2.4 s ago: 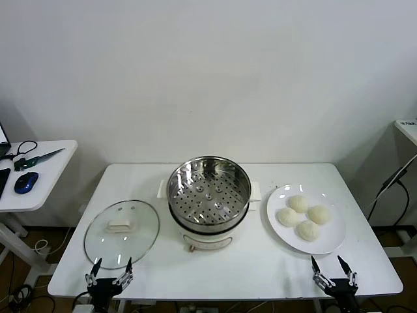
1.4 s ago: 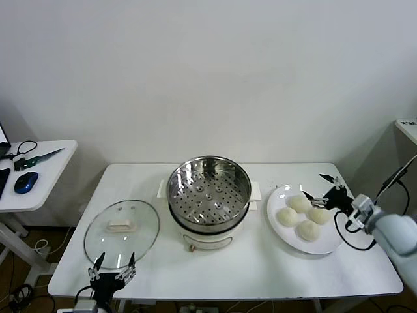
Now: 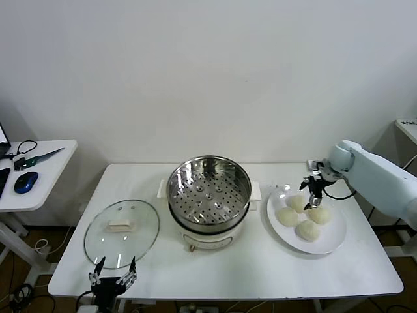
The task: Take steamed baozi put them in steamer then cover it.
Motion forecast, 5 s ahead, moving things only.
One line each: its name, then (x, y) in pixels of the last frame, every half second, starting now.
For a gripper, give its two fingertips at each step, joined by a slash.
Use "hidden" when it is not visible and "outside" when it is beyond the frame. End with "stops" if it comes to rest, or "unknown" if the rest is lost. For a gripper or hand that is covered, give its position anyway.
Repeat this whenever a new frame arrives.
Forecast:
white baozi: (298, 203) (298, 203) (297, 201) (273, 177) (246, 156) (232, 164) (217, 173) (208, 178) stops
robot's right gripper: (302, 191)/(306, 210) (300, 195)/(304, 214) (299, 193)/(303, 208) (278, 155)/(287, 171) (224, 160)/(243, 169) (207, 171)/(225, 174) (202, 175)/(220, 178) (200, 172)/(222, 177) (251, 150)/(270, 167) (296, 183)/(304, 205) (296, 202)/(300, 224)

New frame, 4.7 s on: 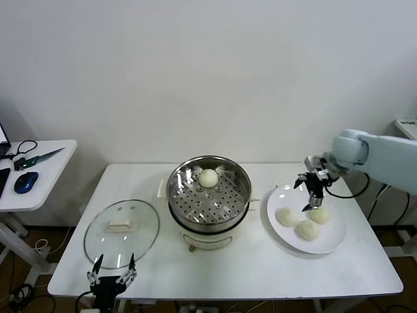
white baozi: (287, 217) (287, 217) (288, 214) (274, 207) (240, 198) (205, 188) (189, 189) (188, 192) stops
robot's right gripper: (297, 194)/(304, 216) (292, 205)/(296, 227) (289, 209)/(291, 224) (284, 177)/(287, 192) (227, 153)/(230, 170) (196, 173)/(197, 190) (189, 183)/(190, 199) (191, 176)/(194, 199) (257, 170)/(264, 193) (304, 202)/(313, 226) (312, 217)/(319, 241)

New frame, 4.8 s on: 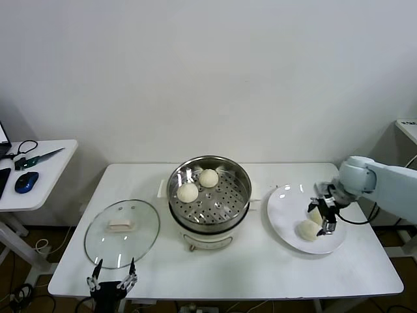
white baozi: (308, 230) (305, 221) (303, 212) (286, 180) (243, 196) (216, 207) (212, 209) (209, 212) stops
robot's right gripper: (312, 214)/(319, 238) (309, 218)/(314, 241) (307, 220)/(312, 238) (276, 168)/(287, 184) (221, 187)/(241, 196) (204, 209)/(224, 211) (196, 212)/(220, 214) (228, 177)/(252, 189) (303, 176)/(317, 197) (326, 196)/(335, 217) (323, 204)/(329, 225)

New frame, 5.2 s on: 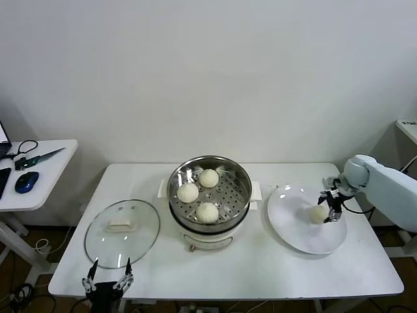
white baozi: (319, 215) (319, 205) (271, 169) (237, 177) (230, 187) (229, 194) stops
robot's left gripper: (98, 259)/(129, 257) (100, 258)/(131, 256) (101, 254)/(132, 253) (101, 254)/(132, 253) (100, 254)/(131, 253) (101, 255)/(132, 253) (105, 250)/(136, 250) (102, 236)/(133, 236) (99, 223)/(130, 225) (83, 211)/(115, 217) (95, 219)/(112, 231)
robot's right gripper: (321, 205)/(326, 224) (320, 195)/(324, 213) (274, 154)/(278, 174) (235, 169)/(239, 189) (233, 182)/(237, 201) (231, 182)/(236, 205) (233, 144)/(231, 168) (283, 120)/(267, 138) (320, 154)/(297, 163) (336, 223)/(310, 225) (331, 243)/(305, 243)

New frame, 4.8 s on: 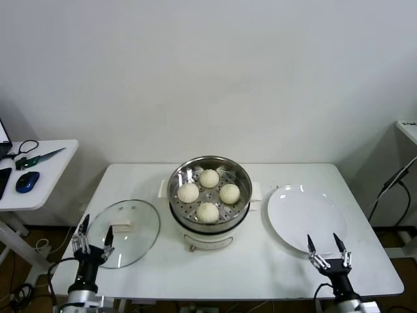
glass lid with white handle: (122, 233) (122, 233) (122, 233) (122, 233) (119, 233) (110, 217) (109, 189) (151, 180) (195, 181) (212, 187) (212, 190)
robot's left gripper: (88, 213)/(112, 224) (103, 222)/(116, 234) (112, 215)/(119, 228) (114, 209)/(118, 219) (117, 215)/(118, 218) (107, 203)/(108, 204) (95, 169)/(96, 170) (138, 156)/(138, 158) (186, 157)/(187, 159) (208, 164)/(208, 166) (209, 167)/(209, 169)
robot's right gripper: (333, 237)/(307, 238) (332, 248)/(305, 247) (335, 252)/(307, 250) (335, 253)/(307, 252) (335, 253)/(307, 251) (334, 253)/(306, 252) (330, 252)/(302, 252) stops

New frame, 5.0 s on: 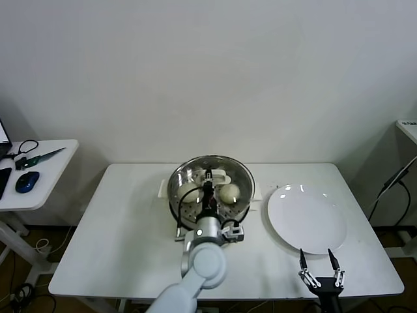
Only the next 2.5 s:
robot's left gripper: (209, 167)/(209, 169) (205, 169)/(206, 170) (206, 170)/(206, 171) (205, 164)/(208, 175) (189, 170)/(200, 190) (124, 186)/(151, 196)
robot's right gripper: (327, 253)/(300, 253) (326, 253)/(298, 253) (326, 254)/(298, 254) (324, 254)/(296, 254) (319, 255)/(293, 255) (317, 248)/(290, 249)

